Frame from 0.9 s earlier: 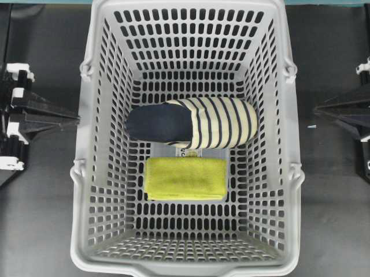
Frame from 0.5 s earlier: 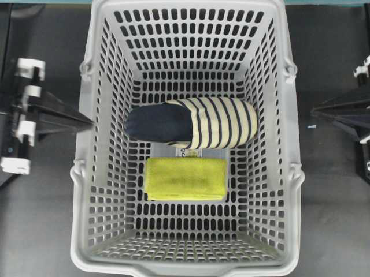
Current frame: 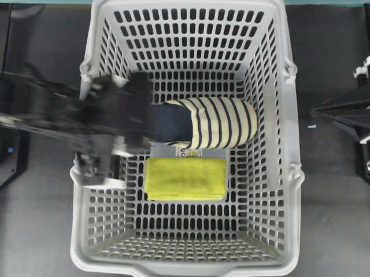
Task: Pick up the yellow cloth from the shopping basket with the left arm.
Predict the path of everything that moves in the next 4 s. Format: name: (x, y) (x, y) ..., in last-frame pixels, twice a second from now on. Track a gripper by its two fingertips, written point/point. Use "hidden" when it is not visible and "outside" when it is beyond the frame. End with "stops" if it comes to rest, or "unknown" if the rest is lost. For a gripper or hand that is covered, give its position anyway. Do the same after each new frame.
yellow cloth: (185, 178) (185, 178) (185, 178) (183, 173) (181, 155) (172, 137) stops
robot's left gripper: (161, 145)/(160, 150) (203, 149)/(199, 192) (195, 158)/(192, 192) (194, 168)/(193, 178) (200, 147)/(198, 160) (191, 137)/(189, 151) stops

